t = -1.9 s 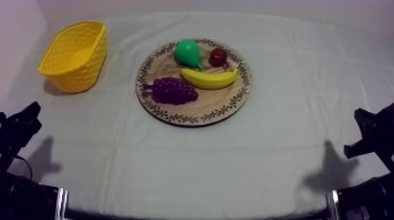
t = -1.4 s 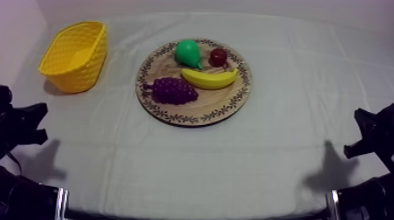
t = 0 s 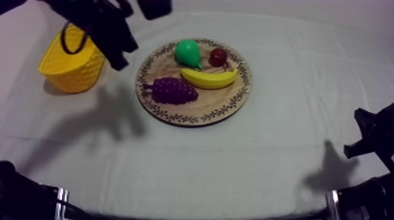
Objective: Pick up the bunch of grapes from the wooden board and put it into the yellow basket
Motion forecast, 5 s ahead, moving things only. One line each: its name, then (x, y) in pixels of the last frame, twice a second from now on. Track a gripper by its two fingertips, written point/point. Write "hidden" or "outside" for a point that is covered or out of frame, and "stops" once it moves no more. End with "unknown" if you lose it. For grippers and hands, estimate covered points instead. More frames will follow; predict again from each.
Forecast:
purple grape bunch: (172, 91) (172, 91) (172, 91) (172, 91) (172, 91) (172, 92) (174, 85) (163, 71) (132, 45) (102, 18) (85, 14)
robot's left gripper: (127, 49)/(127, 49) (148, 55)/(153, 67) (148, 55)/(161, 90) (158, 72)/(171, 107) (161, 75)/(174, 106) (164, 78)/(176, 106) (163, 85)/(174, 107) (158, 69)/(170, 95) (149, 41)/(163, 68) (107, 15)/(126, 32) (55, 15)/(77, 20)

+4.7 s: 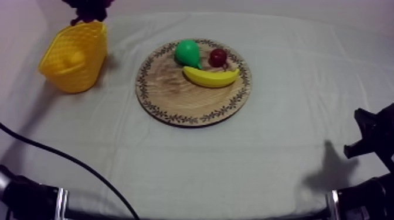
purple grape bunch: (90, 7) (81, 19) (73, 31) (67, 42) (70, 52) (73, 63) stops
robot's left gripper: (84, 10)/(104, 22) (48, 19)/(70, 22) (51, 33)/(73, 33) (61, 50)/(83, 50) (55, 51)/(85, 50) (42, 45)/(70, 42) (31, 58)/(50, 57) (30, 81)/(36, 81) (32, 110)/(33, 110) (35, 118)/(35, 118) (30, 110)/(30, 110)

